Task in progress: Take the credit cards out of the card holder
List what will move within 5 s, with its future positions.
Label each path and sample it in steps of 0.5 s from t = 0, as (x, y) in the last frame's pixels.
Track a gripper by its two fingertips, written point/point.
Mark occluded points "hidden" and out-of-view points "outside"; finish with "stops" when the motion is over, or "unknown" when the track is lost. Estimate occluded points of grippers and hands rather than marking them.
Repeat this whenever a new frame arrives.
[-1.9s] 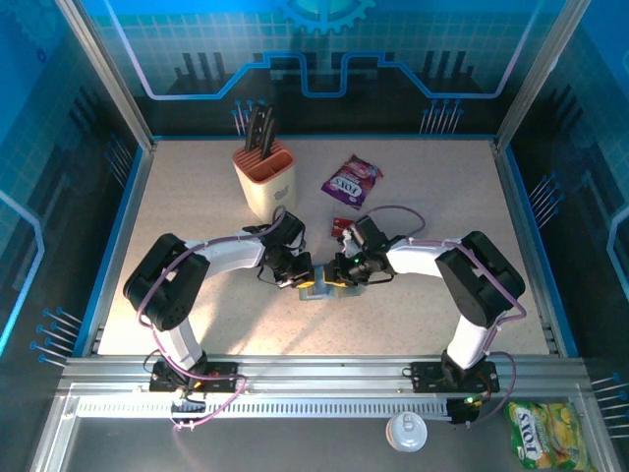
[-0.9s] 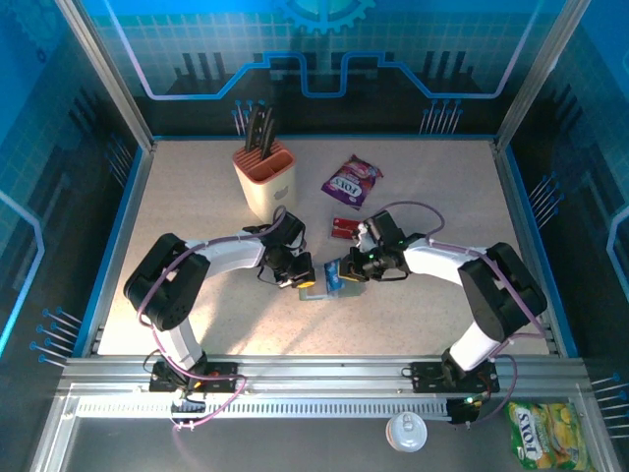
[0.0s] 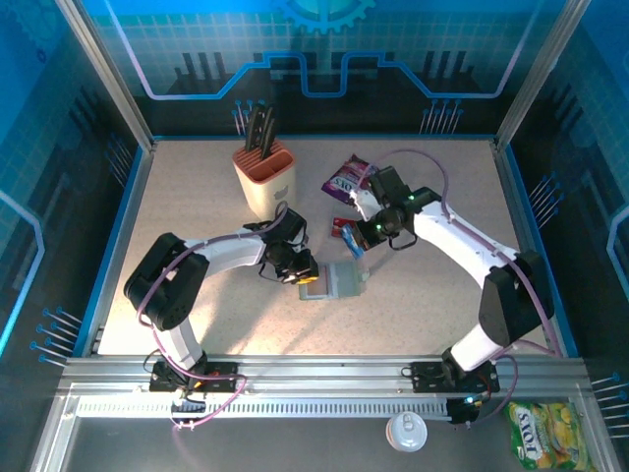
blue credit card: (352, 241) (348, 220) (353, 205) (354, 208) (353, 210) (351, 210) (350, 212) (350, 214) (350, 214) hidden hidden
robot's left gripper: (311, 280)/(316, 278) (306, 271)/(314, 268) (298, 275)/(307, 272) (293, 278)/(302, 275) (293, 278)/(302, 275) (293, 278)/(302, 275) (293, 278)/(302, 275) (292, 279)/(301, 276) (292, 279)/(301, 275) (294, 278)/(303, 274) (295, 283)/(300, 281)
robot's right gripper: (357, 240)/(358, 240) (350, 220)/(350, 220) (355, 203)/(356, 202) (357, 209)/(357, 209) (355, 203)/(355, 202) (352, 208)/(352, 208) (352, 215)/(352, 214) (350, 218)/(351, 213) (346, 203)/(349, 196) (334, 231)/(341, 226) (325, 258)/(332, 254)

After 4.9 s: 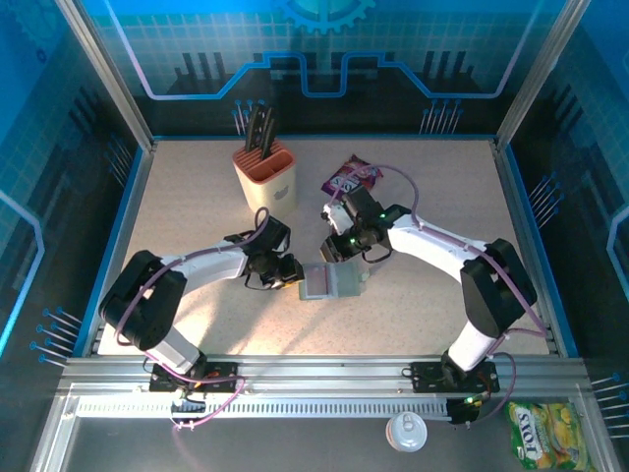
robot's left gripper: (295, 282)/(301, 279) (292, 282)/(297, 280) (286, 279)/(291, 277) (290, 280)/(294, 278) (296, 283)/(297, 283) (298, 291)/(300, 290) (300, 288)/(303, 287) (302, 292)/(304, 291) (298, 292)/(300, 291) stops
robot's right gripper: (325, 255)/(333, 251) (319, 264)/(327, 261) (319, 272)/(326, 268) (318, 277)/(326, 275) (315, 283)/(323, 283) (315, 284)/(323, 285) (315, 285)/(323, 285) (315, 286)/(324, 286) (313, 286)/(323, 286) (305, 277)/(315, 278) (305, 279)/(316, 280)

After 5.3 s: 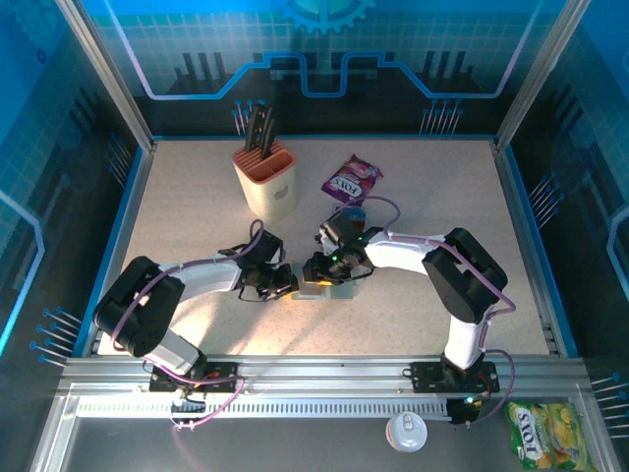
robot's left gripper: (293, 292)/(296, 290) (293, 292)/(296, 290) (293, 286)/(297, 285) (303, 283)/(309, 279) (307, 282)/(311, 279) (309, 276)/(312, 274) (305, 278)/(309, 275) (305, 278)/(310, 274) (308, 277)/(312, 274) (312, 274)/(317, 271) (330, 271)/(334, 269)
robot's right gripper: (307, 280)/(318, 282) (313, 281)/(325, 283) (315, 281)/(326, 283) (314, 281)/(326, 283) (316, 281)/(326, 283) (319, 281)/(325, 283) (318, 280)/(324, 283) (319, 281)/(324, 283) (319, 280)/(325, 282) (325, 270)/(334, 273) (340, 268)/(349, 271)

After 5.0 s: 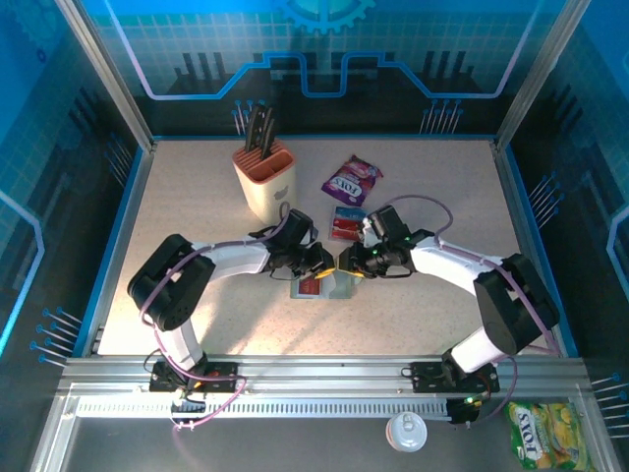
robot's left gripper: (330, 271)/(334, 269) (331, 270)/(339, 266) (320, 261)/(330, 255) (304, 261)/(312, 256) (294, 279)/(299, 277) (298, 275)/(300, 274) (300, 279)/(301, 278) stops
robot's right gripper: (340, 267)/(349, 271) (344, 266)/(353, 269) (336, 270)/(345, 272) (326, 270)/(336, 272) (315, 275)/(324, 278) (312, 275)/(322, 277) (312, 275)/(321, 278) (312, 276)/(321, 278) (314, 277)/(324, 279) (316, 277)/(326, 279) (319, 277)/(329, 278)

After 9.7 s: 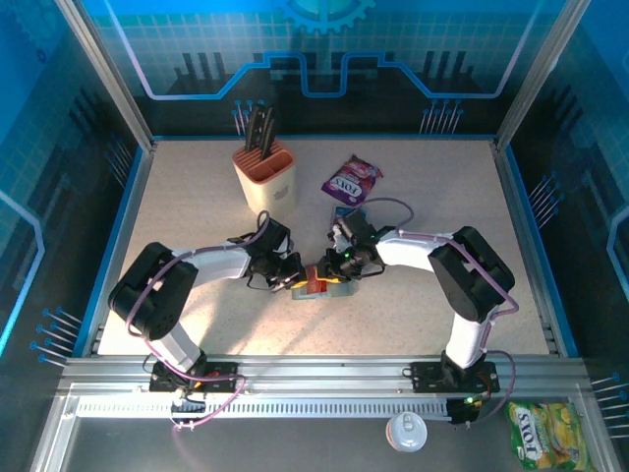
red credit card: (316, 278) (316, 277) (325, 270) (334, 264) (342, 255) (347, 234) (352, 214) (352, 216) (351, 223) stops
robot's right gripper: (319, 277)/(324, 279) (321, 277)/(323, 278) (327, 276)/(328, 276) (334, 267)/(334, 267) (347, 255)/(347, 255) (347, 236)/(347, 236) (353, 213)/(353, 213) (354, 215)/(355, 215) (355, 222)/(356, 219) (353, 218)/(354, 213) (338, 227)/(342, 225)

